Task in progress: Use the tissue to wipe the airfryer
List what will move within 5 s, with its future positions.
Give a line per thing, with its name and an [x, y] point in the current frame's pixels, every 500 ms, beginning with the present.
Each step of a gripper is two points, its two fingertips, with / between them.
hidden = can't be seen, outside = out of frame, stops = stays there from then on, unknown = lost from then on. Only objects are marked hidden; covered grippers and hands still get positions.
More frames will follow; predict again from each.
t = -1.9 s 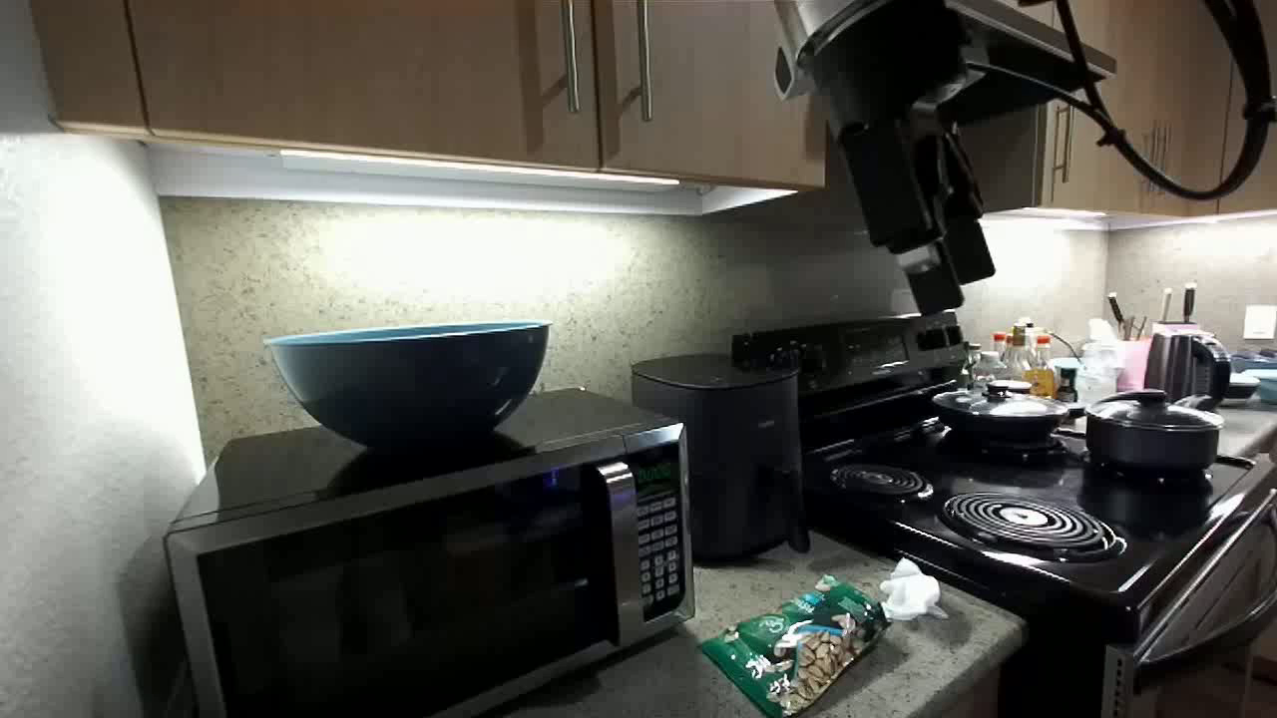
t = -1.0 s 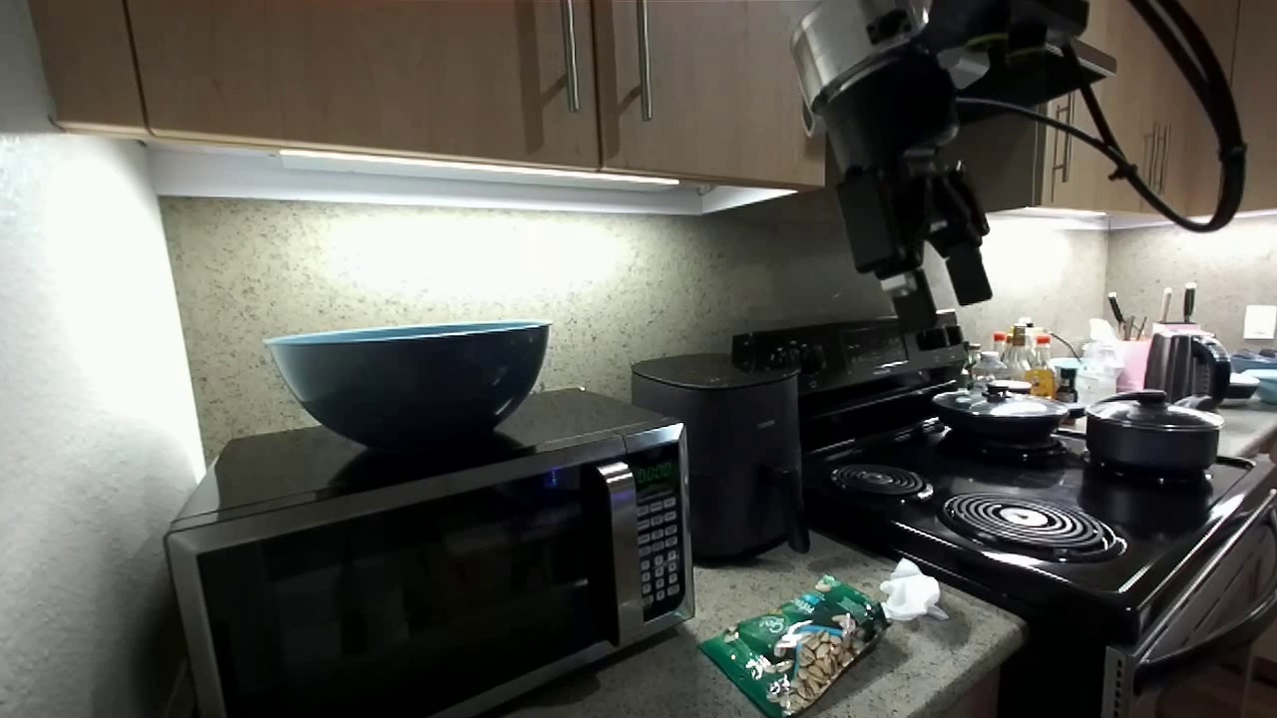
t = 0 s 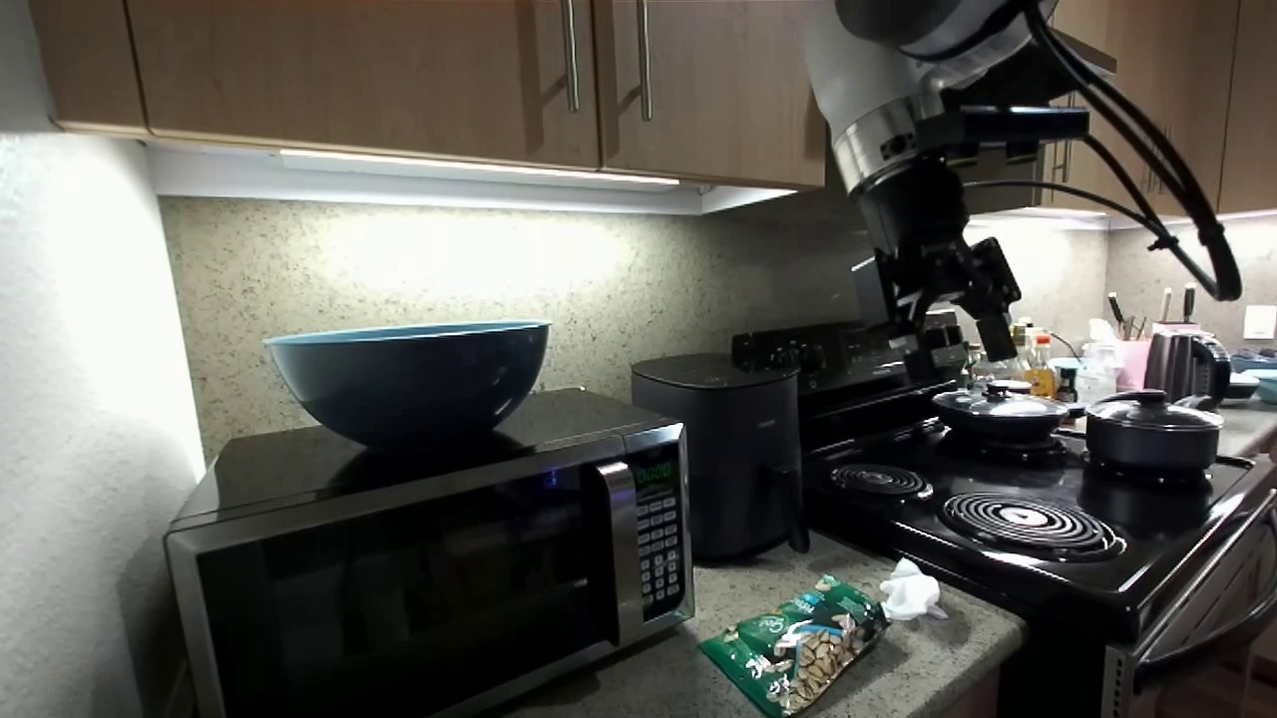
white crumpled tissue: [912, 592] [912, 592] [912, 592] [912, 592] [912, 592] [912, 592] [912, 592] [912, 592] [918, 589] [920, 581] [899, 556]
gripper: [1004, 358]/[930, 379] [1003, 435]/[927, 460] [995, 432]/[919, 456] [978, 481]/[899, 494] [1002, 504]/[922, 515] [989, 534]/[913, 547] [974, 565]/[900, 578] [946, 588]/[897, 590] [989, 586]/[924, 588] [956, 598]/[926, 599] [930, 594]/[928, 593]

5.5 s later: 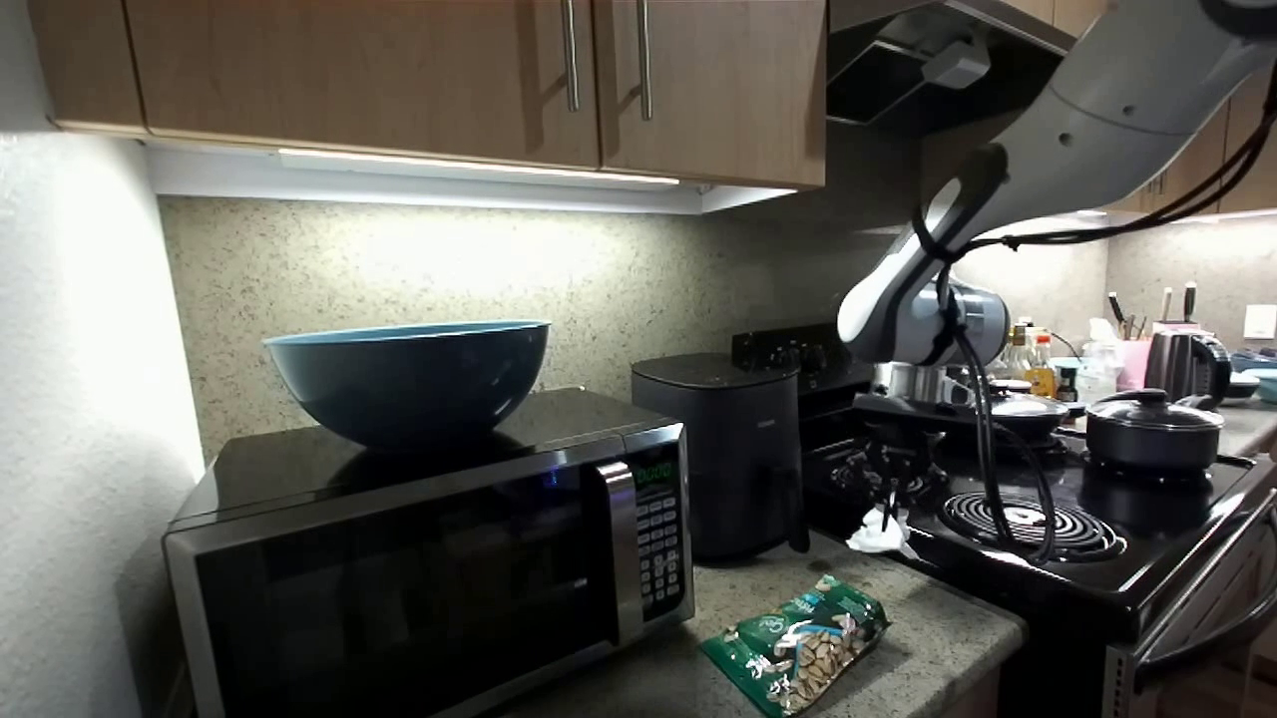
white crumpled tissue: [880, 533] [854, 513] [809, 466] [790, 419] [799, 420] [806, 420] [810, 416] [815, 412] [844, 442] [845, 452] [834, 450]
gripper: [892, 534]/[889, 534] [889, 525]/[887, 524] [811, 468]/[810, 467] [788, 409]/[787, 408] [801, 420]/[799, 419] [798, 434]/[797, 433] [808, 465]/[807, 463] [812, 421]/[811, 420] [849, 432]/[848, 430] [860, 468]/[858, 466] [833, 449]/[832, 447]

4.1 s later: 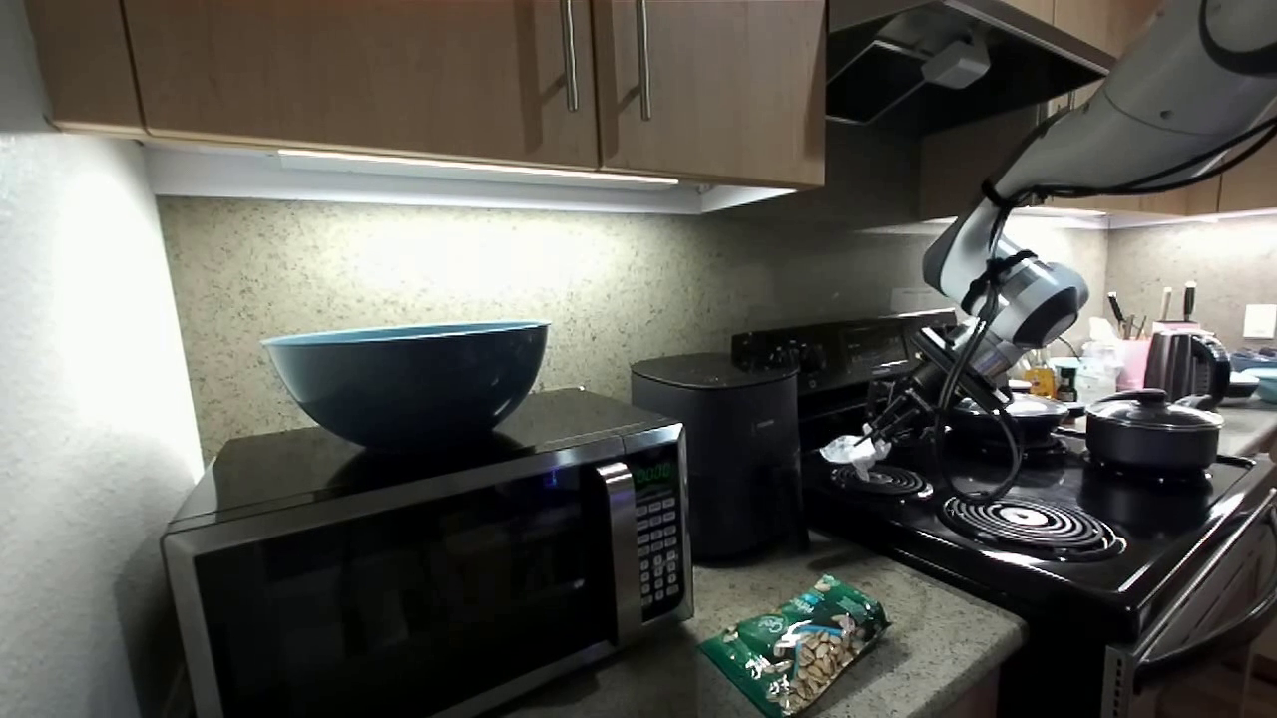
white crumpled tissue: [854, 453] [842, 451] [831, 449] [815, 446] [762, 429] [756, 417] [781, 407] [809, 393] [823, 417] [828, 459] [822, 427]
gripper: [859, 452]/[857, 450] [852, 460]/[850, 459] [830, 449]/[829, 447] [828, 447]/[827, 446] [756, 426]/[756, 424] [732, 427]/[732, 426] [745, 425]/[745, 424] [806, 388]/[806, 387] [810, 394]/[810, 392] [813, 455]/[812, 453] [804, 447]/[803, 446]

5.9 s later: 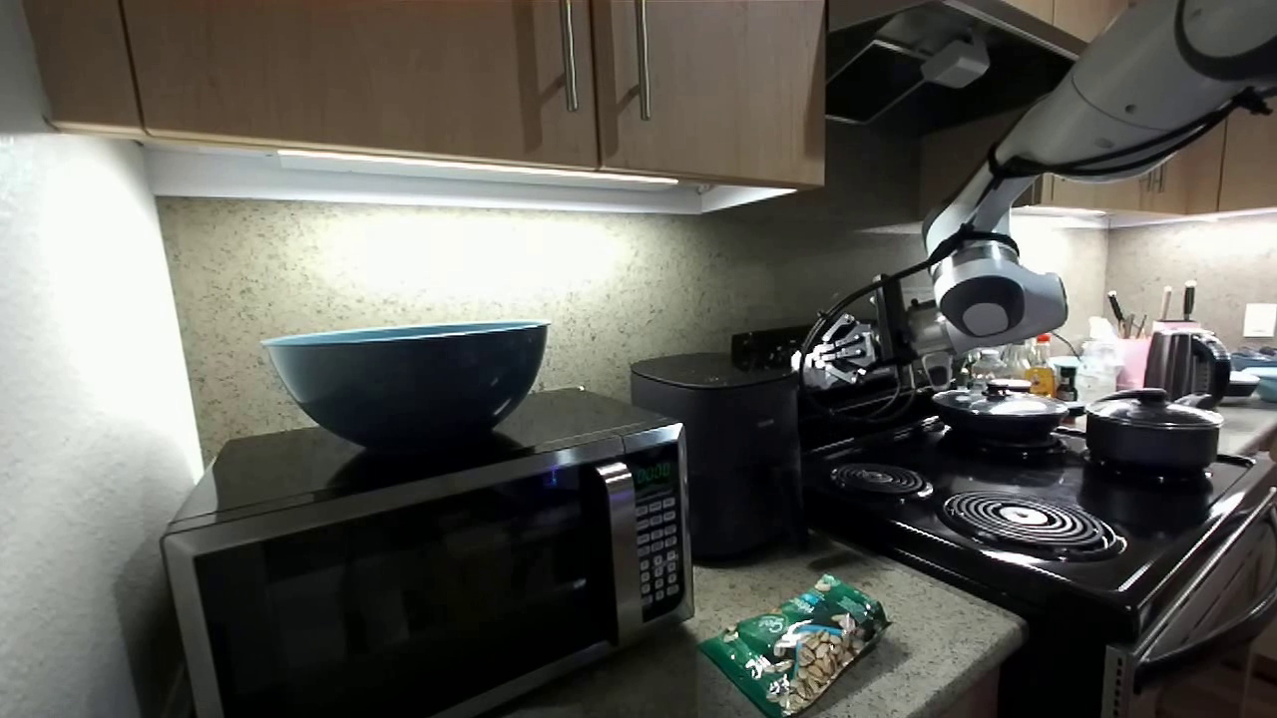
white crumpled tissue: [812, 367] [813, 398] [813, 427] [810, 452] [806, 411] [806, 363] [810, 349] [816, 373] [821, 427] [821, 445] [802, 421]
gripper: [803, 366]/[803, 364] [811, 405]/[810, 404] [808, 422]/[807, 421] [797, 454]/[797, 453] [794, 412]/[794, 411] [793, 324]/[793, 322] [802, 353]/[802, 352] [808, 369]/[807, 368] [810, 430]/[809, 428] [809, 443]/[808, 441] [791, 421]/[791, 420]

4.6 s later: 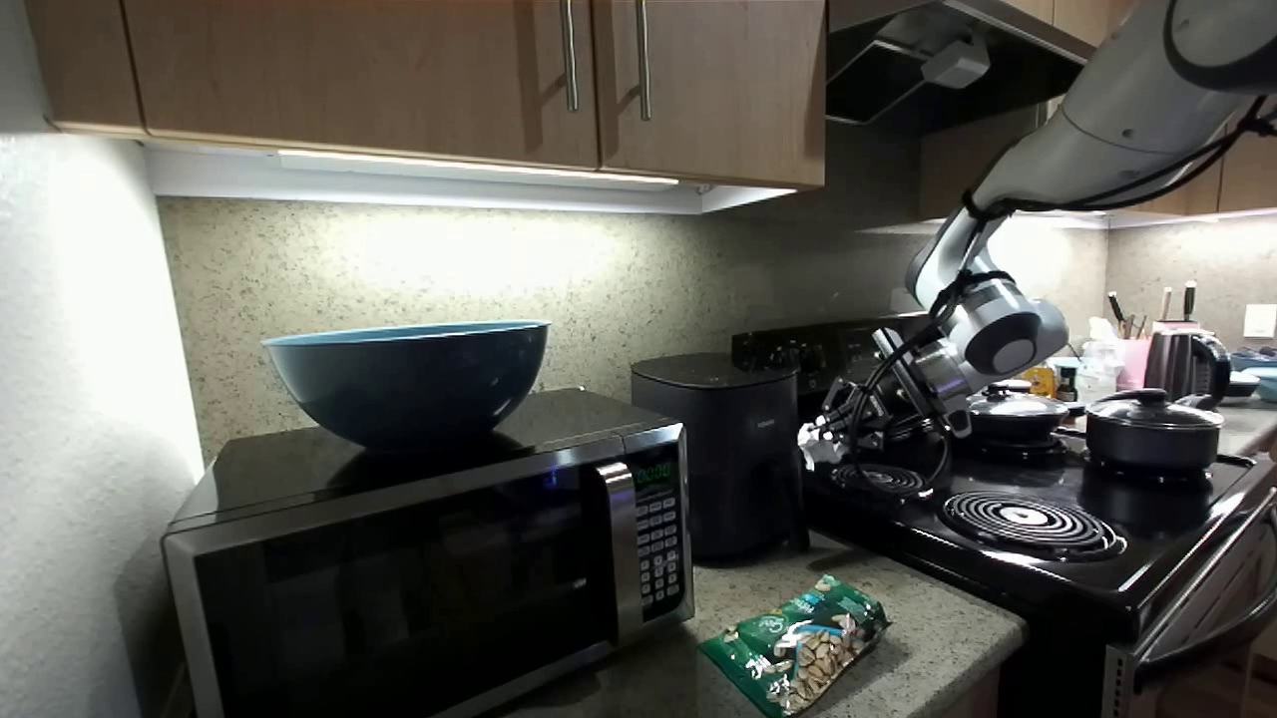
white crumpled tissue: [820, 445] [798, 415] [807, 374] [820, 380] [825, 420] [821, 461] [818, 433] [814, 404] [811, 410] [814, 470] [819, 465]
gripper: [807, 442]/[807, 441] [787, 415]/[787, 413] [798, 370]/[798, 369] [809, 368]/[810, 366] [826, 425]/[826, 424] [804, 461]/[804, 460] [801, 451]/[801, 450] [797, 396]/[797, 395] [799, 396]/[799, 395] [796, 490]/[796, 489] [797, 457]/[797, 456]

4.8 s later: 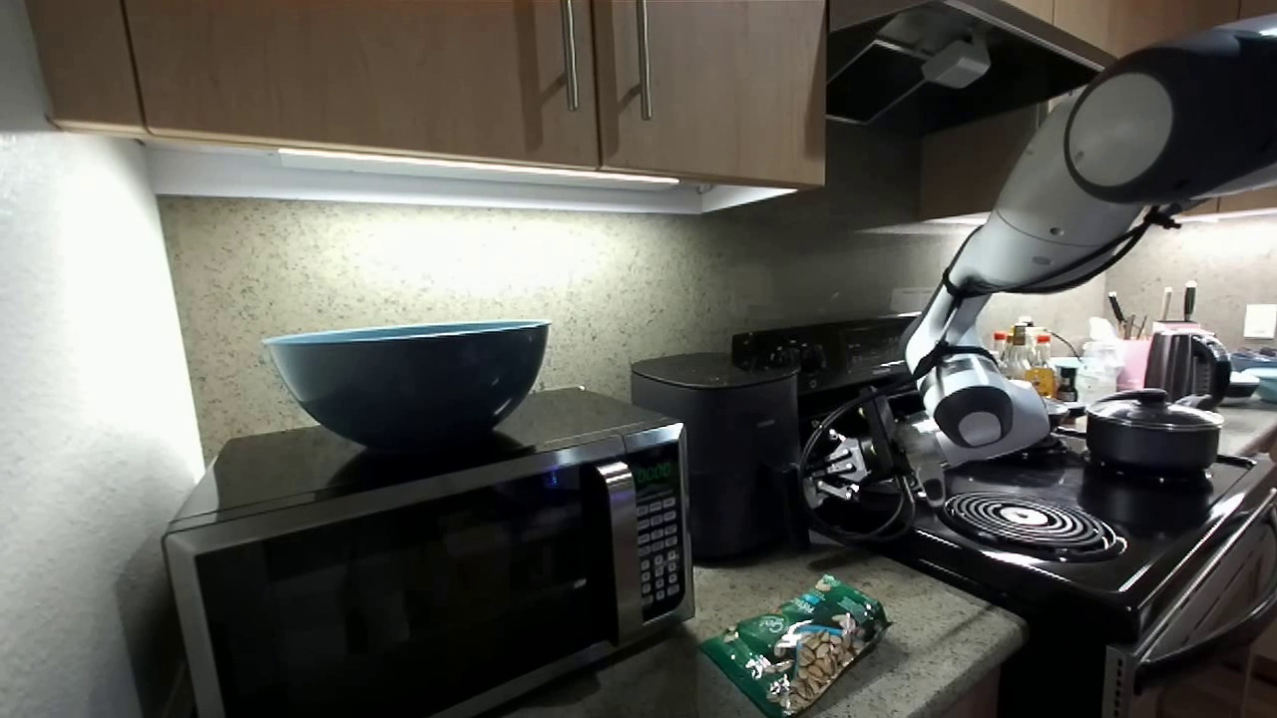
white crumpled tissue: [818, 487] [820, 431] [822, 409] [822, 466] [818, 470] [814, 457] [851, 488] [864, 494] [879, 489] [900, 479] [915, 493]
gripper: [791, 486]/[791, 484] [806, 407]/[806, 405] [815, 390]/[815, 389] [814, 469]/[814, 468] [804, 471]/[803, 470] [797, 445]/[797, 444] [850, 496]/[850, 495] [865, 503]/[857, 484] [878, 489]/[863, 447] [899, 470]/[886, 419] [910, 482]/[897, 430]

